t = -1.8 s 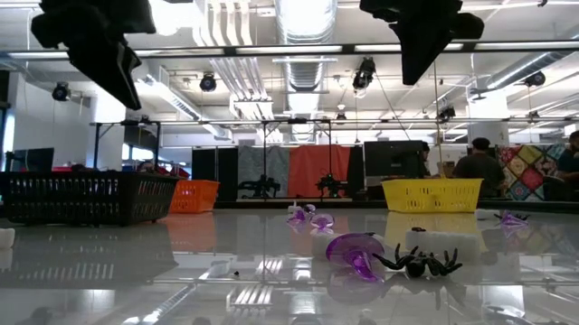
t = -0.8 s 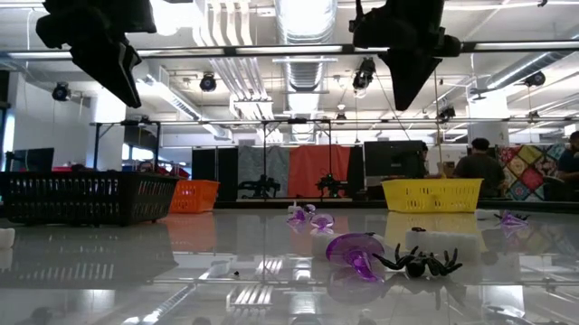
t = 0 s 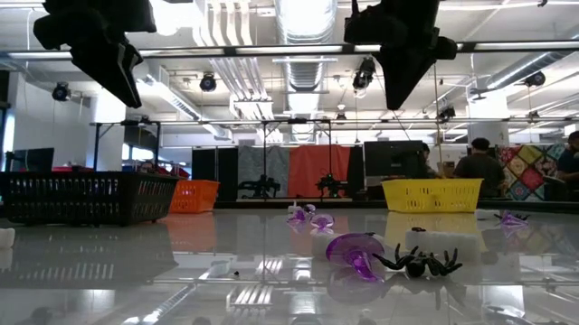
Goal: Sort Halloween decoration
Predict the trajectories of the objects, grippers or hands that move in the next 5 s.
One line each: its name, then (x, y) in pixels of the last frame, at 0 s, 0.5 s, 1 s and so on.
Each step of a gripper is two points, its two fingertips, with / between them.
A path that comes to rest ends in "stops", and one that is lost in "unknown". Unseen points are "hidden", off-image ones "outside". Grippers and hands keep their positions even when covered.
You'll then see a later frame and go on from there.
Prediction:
robot's left gripper: (137, 106)/(134, 106) (137, 106)/(134, 106) (137, 107)/(134, 106) (137, 107)/(134, 106) (137, 107)/(134, 106) (137, 107)/(134, 106) (137, 107)/(133, 106) (136, 107)/(133, 106) (136, 107)/(133, 106) (130, 110)/(126, 109) (125, 111)/(121, 110)
robot's right gripper: (396, 106)/(396, 106) (385, 107)/(385, 107) (382, 107)/(383, 107) (378, 107)/(379, 107) (376, 107)/(377, 107) (371, 107)/(378, 107) (352, 102)/(360, 104) (350, 102)/(357, 103) (340, 100)/(347, 102) (395, 148)/(399, 149) (464, 191)/(461, 190)

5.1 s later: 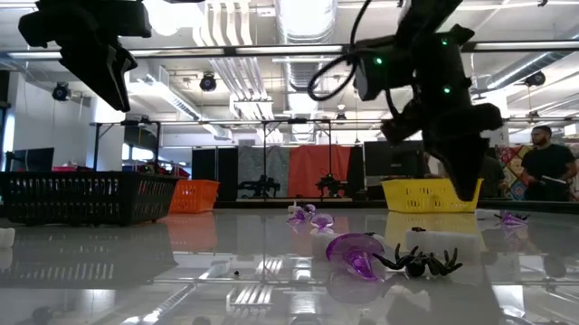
white plastic fangs: (487, 214) (487, 214) (470, 206) (445, 189) (412, 157) (418, 163) (419, 172) hidden hidden hidden hidden
robot's left gripper: (125, 110)/(121, 109) (125, 110)/(121, 109) (125, 110)/(121, 109) (124, 111)/(119, 110) (120, 113)/(116, 111) (117, 114)/(113, 113) (115, 114)/(111, 113) (113, 115)/(109, 114) (108, 116)/(104, 114) (102, 114)/(97, 110) (108, 112)/(103, 107)
robot's right gripper: (478, 196)/(474, 195) (496, 217)/(491, 216) (490, 217)/(490, 217) (438, 185)/(438, 185) (405, 153)/(406, 153) (422, 167)/(422, 167) (420, 172)/(421, 172) (422, 168)/(427, 166) (432, 151)/(439, 151) (424, 140)/(431, 140) (355, 131)/(364, 135)

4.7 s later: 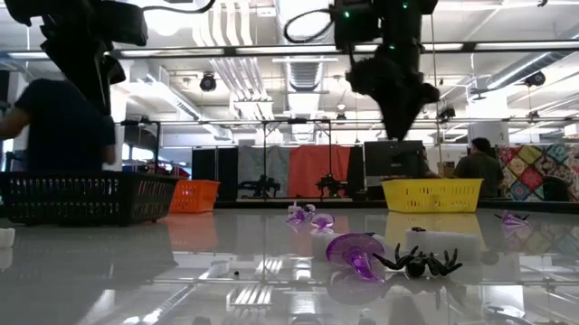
purple spinning top: (295, 209) (295, 209) (295, 209) (295, 209) (295, 209) (295, 209) (295, 209) (295, 209) (295, 209) (295, 208) (285, 201)
robot's left gripper: (105, 113)/(100, 108) (108, 112)/(104, 107) (115, 110)/(112, 105) (114, 110)/(115, 104) (117, 111)/(119, 105) (118, 111)/(120, 105) (119, 110)/(121, 105) (122, 109)/(126, 102) stops
robot's right gripper: (394, 138)/(402, 141) (319, 121)/(328, 127) (307, 152)/(316, 157) (289, 181)/(298, 185) (292, 186)/(299, 189) (293, 196)/(300, 199) (291, 198)/(298, 200) (292, 202)/(300, 204) (289, 204)/(296, 206) (294, 207)/(298, 208) (297, 209)/(297, 209)

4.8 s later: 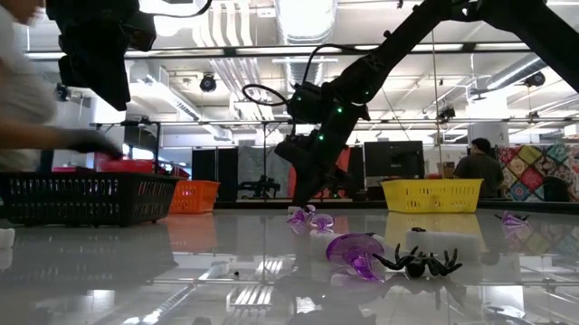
purple spinning top: (295, 208) (270, 192) (244, 176) (219, 161) (199, 171) hidden hidden hidden hidden hidden hidden
robot's left gripper: (122, 109)/(126, 102) (122, 109)/(126, 102) (122, 108)/(126, 101) (122, 106)/(125, 100) (122, 106)/(125, 100) (124, 105)/(128, 98) (124, 103)/(127, 96) (108, 97)/(106, 87) (88, 92)/(79, 81) (81, 93)/(69, 83) (82, 93)/(69, 83)
robot's right gripper: (297, 209)/(299, 210) (294, 205)/(295, 205) (266, 177)/(266, 177) (220, 157)/(220, 157) (200, 168)/(200, 168) (194, 169)/(195, 170) (221, 158)/(226, 163) (280, 117)/(283, 123) (314, 91)/(319, 100) (318, 41)/(329, 55) (360, 47)/(376, 72)

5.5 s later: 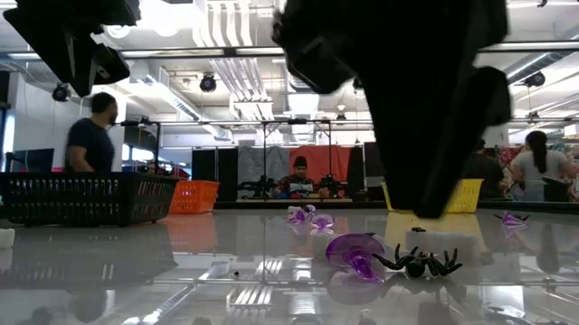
black toy spider: (417, 263) (423, 258) (429, 253) (397, 245) (303, 155) (191, 111) (151, 124) (128, 147) hidden hidden hidden
robot's left gripper: (82, 93)/(69, 83) (82, 93)/(69, 83) (82, 93)/(69, 83) (79, 92)/(66, 82) (73, 84)/(59, 73) (69, 77)/(55, 67) (85, 69)/(73, 60) (83, 71)/(71, 62) (83, 72)/(71, 63) (79, 74)/(67, 65) (78, 74)/(67, 65)
robot's right gripper: (424, 155)/(441, 173) (438, 206)/(459, 220) (460, 244)/(467, 246) (422, 203)/(423, 204) (327, 112)/(327, 112) (185, 86)/(185, 87) (142, 108)/(142, 108) (126, 134)/(127, 134) (127, 123)/(139, 135) (262, 127)/(273, 130) (288, 144)/(294, 143)

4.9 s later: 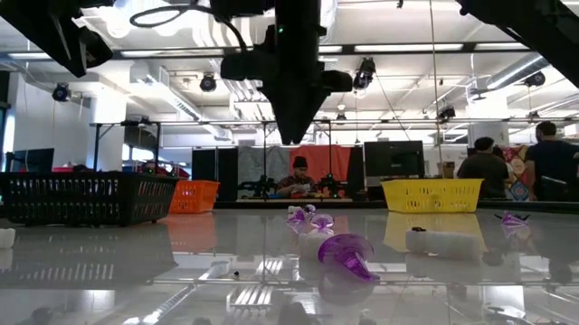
white plastic fangs: (296, 210) (296, 210) (297, 210) (298, 209) (300, 209) (304, 209) (323, 190) (345, 168) (389, 150) (413, 165) hidden
robot's left gripper: (78, 74)/(67, 65) (79, 74)/(68, 66) (79, 75)/(70, 66) (91, 80)/(87, 72) stops
robot's right gripper: (292, 140)/(299, 140) (286, 157)/(291, 157) (292, 165)/(295, 167) (291, 199)/(293, 200) (297, 213)/(300, 214) (305, 220)/(306, 220) (308, 196)/(308, 196) (344, 174)/(344, 175) (388, 157)/(388, 157) (412, 176)/(412, 176) (413, 185)/(418, 185)

